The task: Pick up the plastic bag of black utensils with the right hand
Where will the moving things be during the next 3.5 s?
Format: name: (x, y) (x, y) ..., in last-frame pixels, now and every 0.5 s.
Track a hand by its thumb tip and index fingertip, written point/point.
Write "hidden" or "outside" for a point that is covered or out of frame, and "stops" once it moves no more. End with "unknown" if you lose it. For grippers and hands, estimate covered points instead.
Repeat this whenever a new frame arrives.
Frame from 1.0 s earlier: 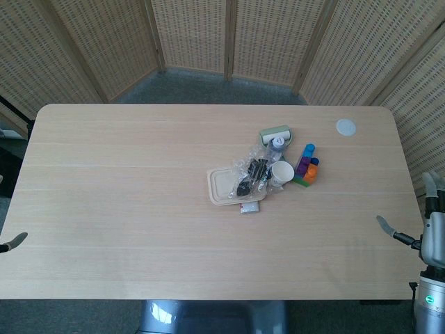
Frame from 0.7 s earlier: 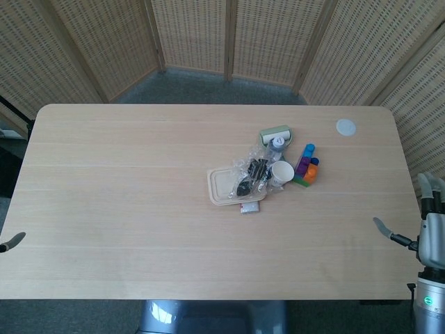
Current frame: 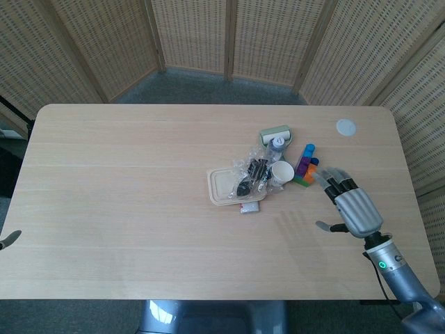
plastic bag of black utensils: (253, 176) (253, 176) (253, 176) (253, 176) (257, 180) (265, 185) (266, 174) (263, 160)
right robot hand: (316, 223)/(312, 173) (282, 217)/(263, 176) (259, 209)/(232, 175) (245, 205)/(222, 172) (245, 201)/(231, 178) (250, 200)/(246, 188) (250, 193)/(247, 181) (242, 182)/(241, 168)

